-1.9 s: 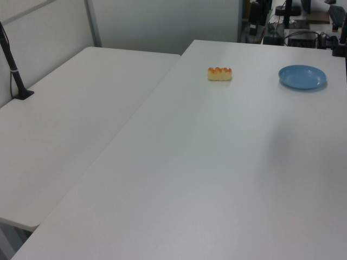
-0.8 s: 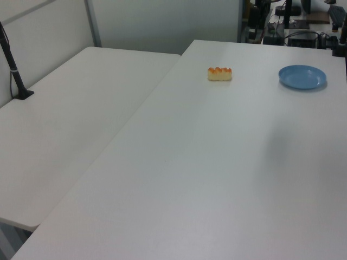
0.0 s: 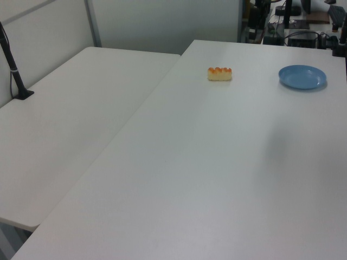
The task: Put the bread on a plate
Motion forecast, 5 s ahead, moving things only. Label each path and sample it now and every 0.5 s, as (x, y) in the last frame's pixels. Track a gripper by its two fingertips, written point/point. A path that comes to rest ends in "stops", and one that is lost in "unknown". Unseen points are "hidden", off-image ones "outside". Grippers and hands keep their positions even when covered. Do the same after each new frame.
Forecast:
gripper: (260, 29)/(252, 39) (260, 29)/(252, 39) (260, 30)/(253, 39) (260, 30)/(253, 39) (260, 30)/(253, 40) (261, 30)/(253, 40) (258, 32)/(250, 42) (253, 31)/(244, 42) (242, 44)/(234, 56) (231, 56)/(224, 68) (230, 60)/(222, 72)

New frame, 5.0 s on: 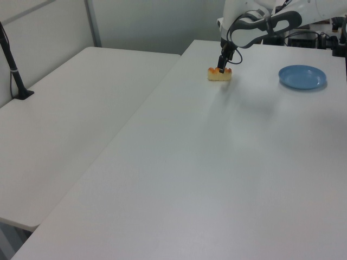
small yellow bread loaf: (220, 74) (220, 74) (220, 74) (219, 73) (219, 62) (241, 50) (274, 40) (290, 44) (298, 55) (301, 66) (301, 71)
gripper: (230, 60)/(222, 72) (229, 66)/(222, 78) (230, 67)/(224, 78) (228, 71)/(225, 77) (226, 62)/(223, 67) (245, 48)/(242, 54) (287, 38)/(284, 41) (301, 44)/(297, 47) (311, 54)/(307, 58) (309, 63)/(306, 68) (312, 62)/(305, 74)

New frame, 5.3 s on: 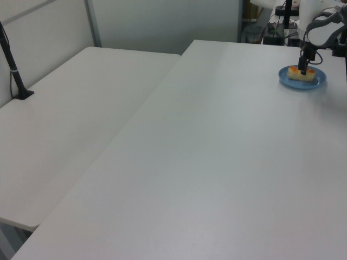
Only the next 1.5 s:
gripper: (312, 60)/(304, 73) (301, 35)/(289, 44) (274, 18)/(259, 23) (252, 28)/(238, 34)

